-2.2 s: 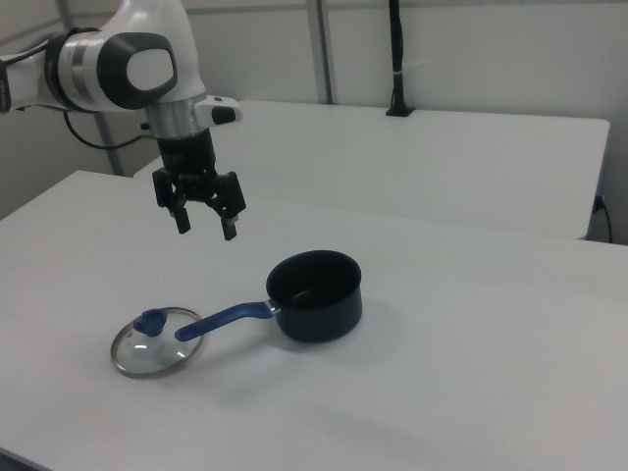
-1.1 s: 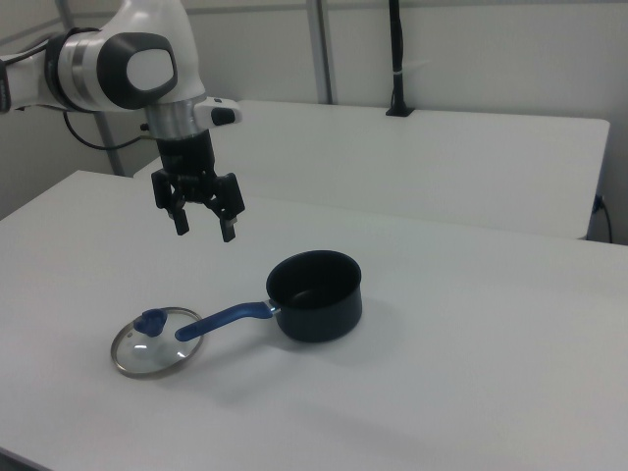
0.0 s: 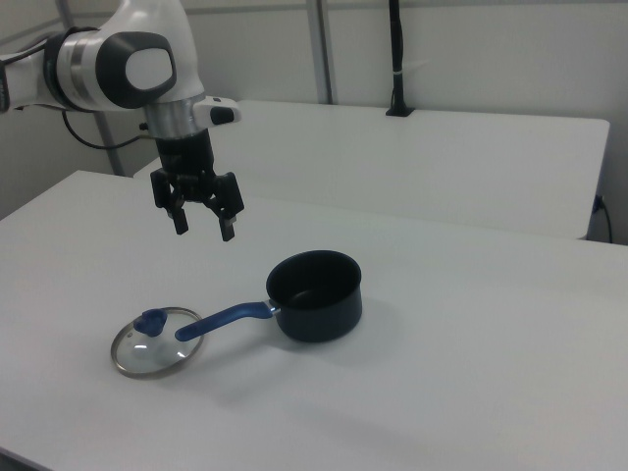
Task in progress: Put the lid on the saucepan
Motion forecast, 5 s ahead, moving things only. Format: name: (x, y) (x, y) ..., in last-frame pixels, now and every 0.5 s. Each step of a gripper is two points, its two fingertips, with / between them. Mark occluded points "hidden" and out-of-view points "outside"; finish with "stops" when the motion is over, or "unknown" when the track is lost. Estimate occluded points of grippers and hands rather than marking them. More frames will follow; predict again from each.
gripper: (229, 239)/(187, 233) (215, 240)/(171, 237) (178, 268)/(133, 268) (173, 291)/(129, 291) (164, 308)/(122, 309) (168, 313)/(126, 313) (171, 314)/(135, 313) (173, 318)/(138, 316) (172, 322)/(146, 320) (171, 323)/(147, 320) (172, 318)/(149, 315)

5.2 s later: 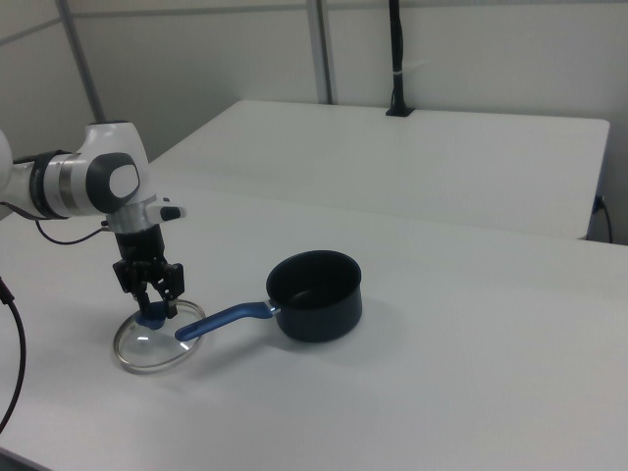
glass lid with blue knob: (159, 334) (167, 317) (175, 301) (185, 285) (201, 278) (217, 271) (233, 266) (250, 262) (268, 261) (288, 262) (301, 264)
gripper: (172, 316)/(149, 313) (178, 305)/(155, 302) (190, 286)/(168, 282) (197, 270)/(176, 264) (208, 263)/(187, 257) (229, 257)/(208, 250) (245, 253)/(224, 245) (258, 250)/(238, 241) (282, 247)/(263, 238) (301, 250)/(282, 240) (314, 253)/(295, 243)

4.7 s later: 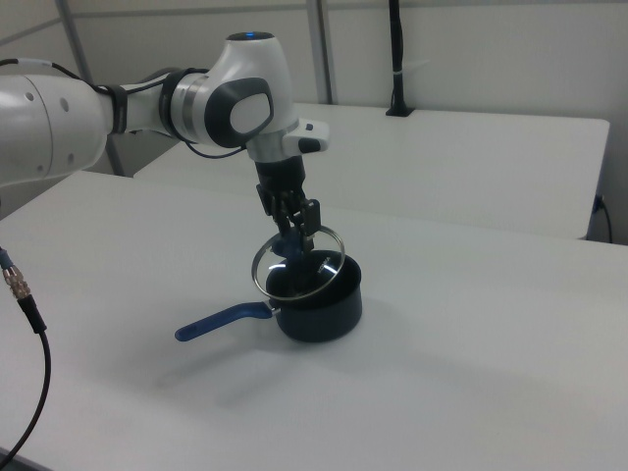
glass lid with blue knob: (297, 262) (304, 266) (307, 270) (308, 273) stops
gripper: (308, 250)/(289, 240) (317, 255)/(297, 245) (319, 258)/(299, 248) (322, 262)/(303, 252) (326, 265)/(303, 255) (327, 268)/(304, 258) (327, 267)/(308, 259) (332, 262)/(314, 255) (337, 260)/(306, 249) (329, 269)/(296, 257) (327, 273)/(291, 264)

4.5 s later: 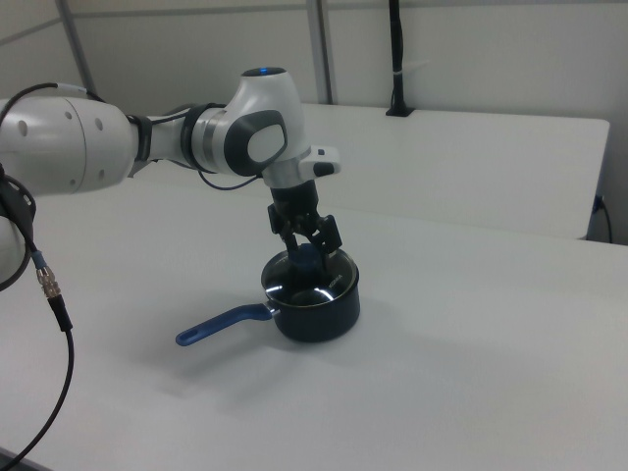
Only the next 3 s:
gripper: (329, 268)/(296, 256) (327, 273)/(291, 264) (326, 276)/(291, 266) (312, 280)/(275, 270) (303, 304)/(264, 294) (302, 302)/(263, 292) (297, 261)/(256, 251)

